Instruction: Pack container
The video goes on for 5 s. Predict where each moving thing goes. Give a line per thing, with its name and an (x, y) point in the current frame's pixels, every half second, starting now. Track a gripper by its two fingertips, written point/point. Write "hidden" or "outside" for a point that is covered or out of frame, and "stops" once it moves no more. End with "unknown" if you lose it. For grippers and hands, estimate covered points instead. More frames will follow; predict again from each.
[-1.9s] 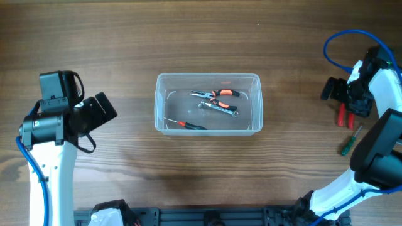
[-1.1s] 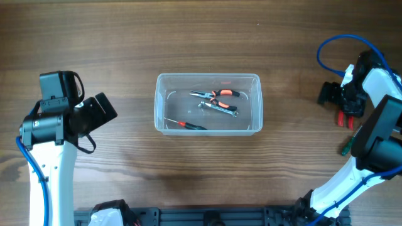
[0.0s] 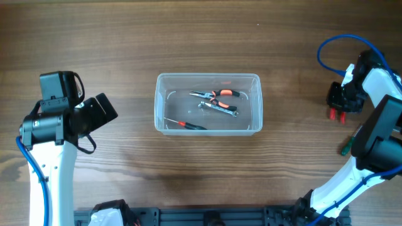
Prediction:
red-handled snips: (339, 102) (332, 92) hidden hidden (206, 102) stops
silver socket wrench: (218, 109) (218, 109) (218, 109) (217, 111) (215, 113) stops
robot's right gripper: (332, 106)/(334, 107) (324, 97)/(327, 98) (236, 73)/(238, 70) (212, 105)/(213, 102) (212, 114)/(215, 104) (264, 54)/(297, 48) (370, 94)/(391, 127) (348, 117)/(369, 143) (336, 124)/(359, 146) (334, 128)/(353, 147) (340, 133)/(348, 141)

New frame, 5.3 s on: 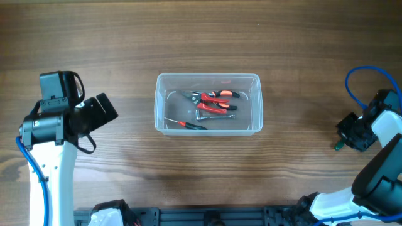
green-handled screwdriver: (347, 137) (345, 136) hidden hidden hidden hidden hidden hidden (220, 123) stops
robot's left gripper: (77, 126)/(109, 108) (77, 126)/(109, 109) (77, 127)/(109, 109) (77, 127)/(109, 109) (77, 127)/(109, 109) (77, 127)/(109, 109) (77, 127)/(109, 109) (77, 127)/(109, 110) (77, 127)/(109, 109) (65, 72)/(96, 55) (55, 70)/(92, 56)
robot's right gripper: (342, 135)/(346, 140) (343, 136)/(345, 138) (335, 86)/(337, 87) (246, 80)/(248, 77) (222, 111)/(223, 108) (223, 115)/(223, 112) (222, 114)/(223, 112) (223, 126)/(224, 117) (211, 107)/(223, 84) outside (327, 9)/(373, 6)

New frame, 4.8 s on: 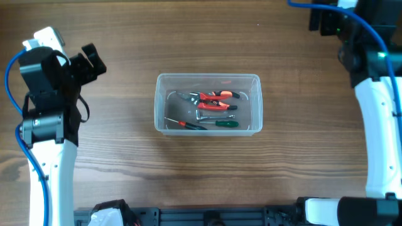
robot's left gripper: (58, 61)/(93, 47) (53, 96)/(93, 82) (71, 132)/(106, 118) stops
robot's right gripper: (316, 3)/outside (322, 55)/(368, 54) (291, 124)/(328, 118) (285, 127)/(321, 117) (285, 128)/(321, 119) (282, 153)/(318, 141) (285, 134)/(325, 120) (275, 119)/(315, 106) (276, 120)/(311, 112) stops

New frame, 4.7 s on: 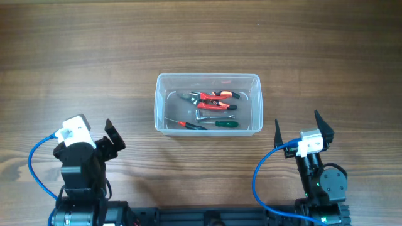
robot's left gripper: (73, 134)/(108, 121) (73, 134)/(108, 121) (73, 134)/(108, 121) (73, 134)/(108, 121) (73, 134)/(108, 121) (73, 134)/(108, 121) (73, 134)/(108, 121) (80, 144)/(116, 135) (110, 126)/(143, 129) (116, 125)/(149, 132) (117, 125)/(150, 132)
robot's right gripper: (277, 120)/(312, 111) (279, 119)/(315, 111) (279, 119)/(315, 111) (282, 118)/(318, 112) (289, 115)/(324, 114) stops

